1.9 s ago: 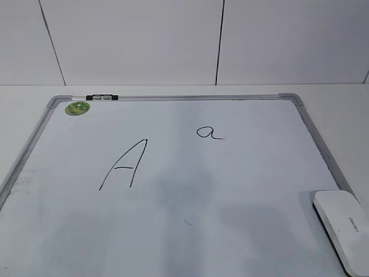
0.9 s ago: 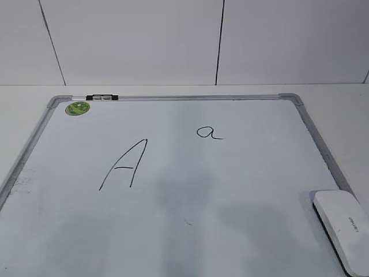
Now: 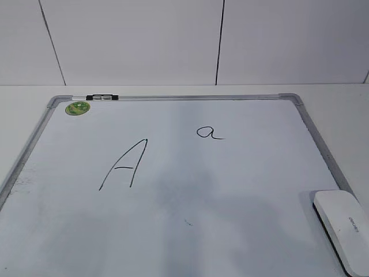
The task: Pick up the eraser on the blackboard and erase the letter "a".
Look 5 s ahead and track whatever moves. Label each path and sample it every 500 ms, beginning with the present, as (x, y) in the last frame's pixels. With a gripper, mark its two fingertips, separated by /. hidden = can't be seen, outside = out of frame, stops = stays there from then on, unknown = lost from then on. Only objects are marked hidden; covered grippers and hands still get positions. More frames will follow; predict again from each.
robot's right gripper: outside outside outside outside outside (362, 214)/outside (361, 216)/outside (365, 221)/outside outside stops

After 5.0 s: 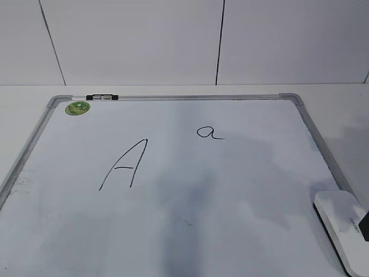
robot's right gripper: outside outside (363, 228)/outside (354, 220)/outside (351, 213)/outside (350, 221)/outside (339, 231)/outside (333, 230)/outside (330, 233)/outside (333, 239)/outside (331, 242)/outside

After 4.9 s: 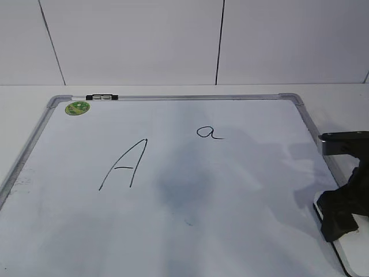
white whiteboard eraser: (351, 232) (351, 232) (351, 232) (357, 209) (367, 205) (367, 212) stops
robot's left gripper: outside outside outside outside outside outside outside outside outside outside outside/(18, 155)
robot's right gripper: (332, 242)/outside (332, 241)/(366, 236) (332, 241)/(366, 236) (332, 211)/(367, 207) (351, 209)/outside (356, 222)/outside (357, 224)/outside (357, 223)/outside stops

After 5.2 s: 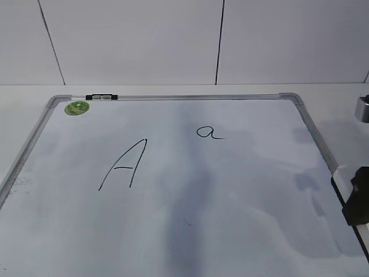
white whiteboard eraser: (368, 215) (368, 215) (368, 215) (367, 215) (365, 212) (364, 211) (364, 211) (364, 211) (364, 211) (362, 208) (348, 191)
robot's left gripper: outside/(24, 138) (17, 113)/(45, 113) (33, 138)/(53, 138) (27, 138)/(45, 139) (39, 146)/(56, 146) (43, 150)/(58, 150) (36, 149)/(48, 148) (44, 149)/(56, 148) (45, 154)/(56, 153) (49, 153)/(52, 153) (50, 153)/(52, 153)
robot's right gripper: (356, 221)/outside (356, 221)/outside (355, 221)/outside (355, 221)/outside (352, 218)/outside (350, 217)/outside (350, 217)/outside (350, 216)/outside (349, 216)/outside (349, 216)/outside (338, 193)/outside

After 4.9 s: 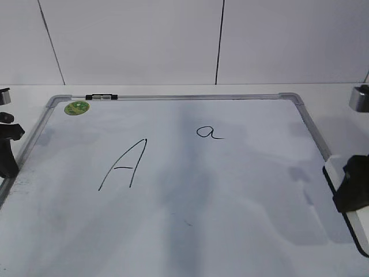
white whiteboard eraser: (360, 204) (313, 150) (261, 132) (246, 134) (232, 135) (221, 138) (210, 142) (225, 135) (233, 132) (216, 138) (206, 141)
robot's right gripper: (346, 212)/outside (292, 152)/(321, 146) (244, 131)/(269, 125) (216, 131)/(238, 125) (215, 136)/(236, 129) (209, 138)/(230, 131) (189, 145)/(209, 135) (204, 137)/(225, 130) (220, 132)/(241, 126) (184, 147)/(205, 137) (188, 146)/(208, 137)

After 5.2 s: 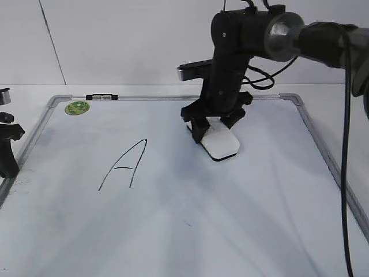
white whiteboard eraser: (213, 138) (239, 130) (222, 135) (205, 118) (221, 85) (254, 88) (291, 113) (327, 137) (324, 150) (315, 153) (311, 149)
robot's right gripper: (199, 141)/(220, 134) (228, 133)/(249, 127) (206, 140)/(227, 132) (181, 142)/(202, 131) (198, 80)/(222, 69) (237, 90)/(261, 79) (295, 131)/(323, 121) (317, 144)/(347, 140) (304, 148)/(332, 145) (296, 152)/(323, 151) (291, 145)/(318, 145)

